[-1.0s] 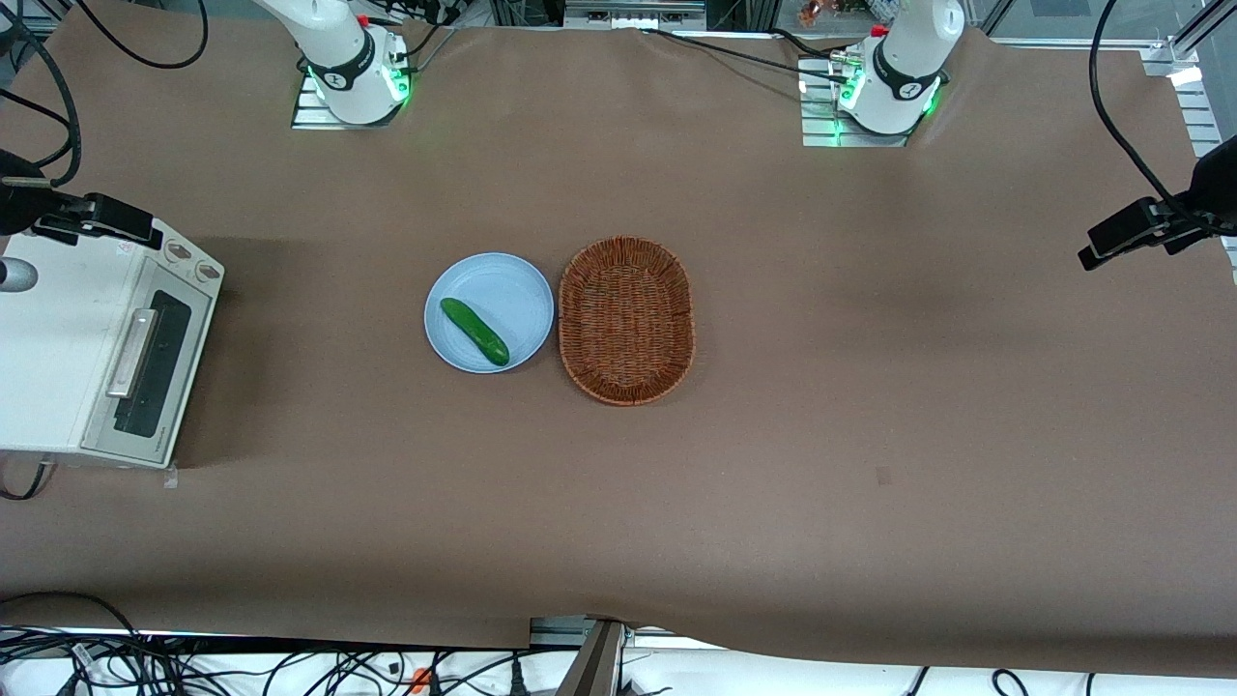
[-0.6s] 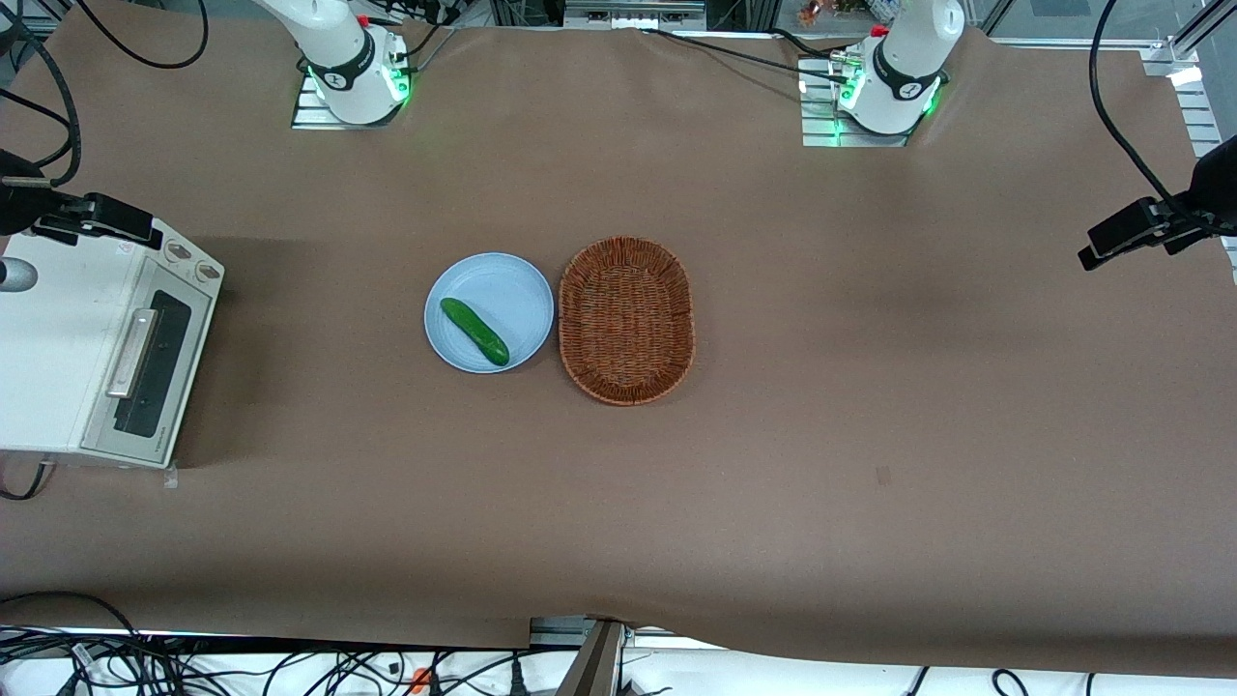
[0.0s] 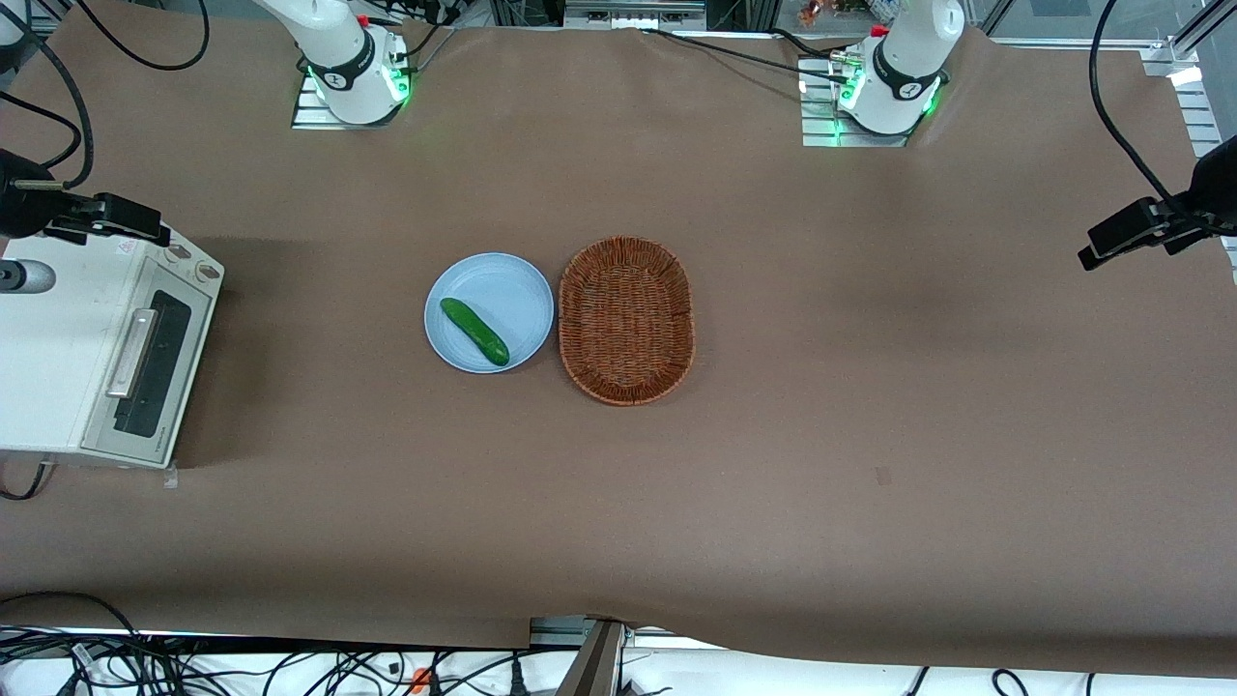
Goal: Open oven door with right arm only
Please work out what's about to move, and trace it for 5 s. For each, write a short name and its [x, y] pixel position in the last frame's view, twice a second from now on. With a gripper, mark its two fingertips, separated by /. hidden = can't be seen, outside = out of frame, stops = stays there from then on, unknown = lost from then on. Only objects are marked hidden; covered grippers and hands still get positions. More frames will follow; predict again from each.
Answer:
oven door with glass window: [151, 365] [151, 365] [151, 365] [151, 365] [151, 365] [151, 365] [151, 365] [151, 365] [153, 366] [161, 367] [181, 369]
gripper: [89, 238]/[164, 239] [111, 243]/[184, 243] [162, 258]/[206, 258] [219, 287]/[219, 287] [182, 313]/[182, 313] [149, 329]/[150, 328] [132, 334]/[132, 333] [131, 337]/[131, 337] [136, 338]/[136, 338] [163, 342]/[163, 342] [213, 353]/[213, 352]

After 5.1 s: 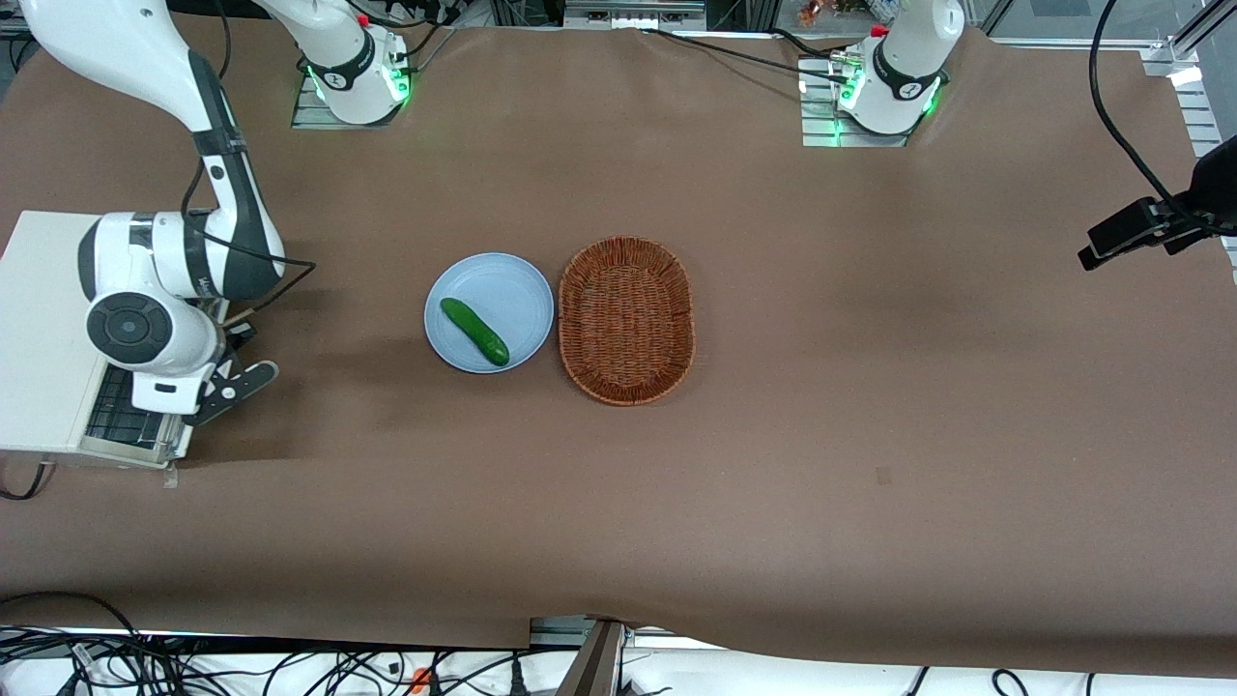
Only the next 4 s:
oven door with glass window: [186, 369] [220, 374] [233, 380] stops
gripper: [223, 355]/[224, 355] [275, 372]/[275, 372] [294, 378]/[294, 378] [304, 365]/[304, 365] [305, 363]/[307, 363] [238, 361]/[273, 352] [158, 340]/[222, 323] [101, 309]/[171, 295] [65, 285]/[144, 279]

